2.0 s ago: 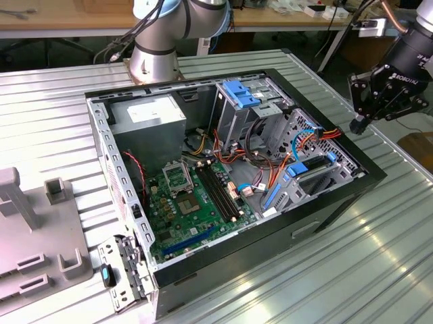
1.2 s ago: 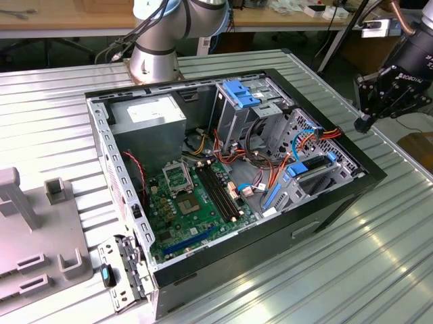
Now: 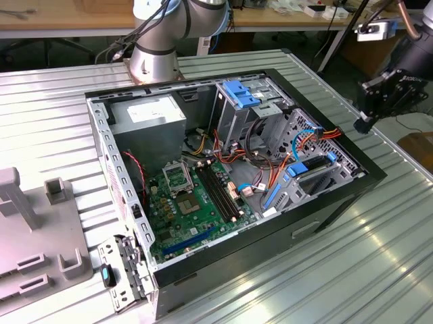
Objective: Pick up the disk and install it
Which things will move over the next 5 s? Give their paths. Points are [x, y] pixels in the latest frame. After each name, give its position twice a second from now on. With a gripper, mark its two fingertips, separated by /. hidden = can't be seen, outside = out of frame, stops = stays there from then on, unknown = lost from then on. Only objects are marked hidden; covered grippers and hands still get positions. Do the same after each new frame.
gripper: [361, 126]/[361, 126] [359, 125]/[359, 125] [356, 122]/[356, 122] [354, 120]/[354, 120] [349, 119]/[352, 119] [344, 119]/[354, 119] [342, 122]/[351, 123] [342, 124]/[351, 124] [340, 125]/[350, 125] [340, 126]/[350, 126] [337, 127]/[347, 127]

